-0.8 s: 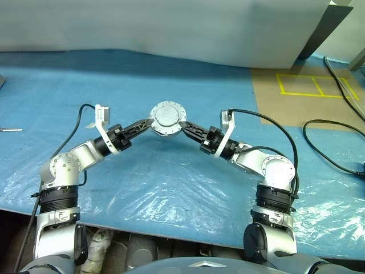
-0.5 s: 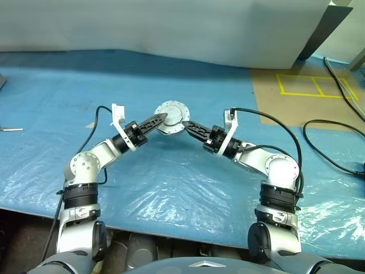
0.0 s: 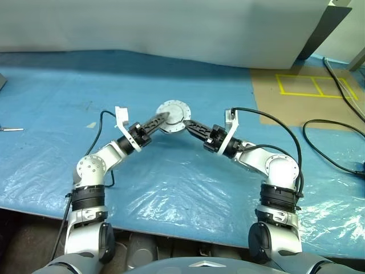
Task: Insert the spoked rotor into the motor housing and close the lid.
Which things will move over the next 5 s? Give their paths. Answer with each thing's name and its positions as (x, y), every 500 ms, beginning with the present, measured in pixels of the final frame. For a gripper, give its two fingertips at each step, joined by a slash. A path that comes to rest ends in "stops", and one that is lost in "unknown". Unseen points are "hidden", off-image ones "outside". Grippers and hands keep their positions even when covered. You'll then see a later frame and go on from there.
round silver motor housing: (173, 116) (169, 120) (167, 120) (166, 121) (156, 120) (133, 116) (111, 112) (96, 114) (89, 115) (77, 119) (72, 122)
left gripper: (169, 112)/(165, 121) (174, 114)/(169, 123) (175, 113)/(170, 122) (172, 113)/(168, 122) (160, 112)/(156, 121) (133, 109)/(131, 118) (106, 105)/(106, 114) (82, 101)/(83, 110) (62, 92)/(62, 101) (118, 102)/(124, 116) (165, 111)/(175, 128)
right gripper: (183, 121)/(185, 127) (179, 124)/(182, 130) (177, 124)/(181, 130) (177, 122)/(180, 128) (175, 120)/(179, 127) (173, 119)/(177, 126) (170, 118)/(174, 125) (172, 119)/(176, 125) (175, 119)/(179, 124) (199, 116)/(192, 121) (213, 115)/(199, 121)

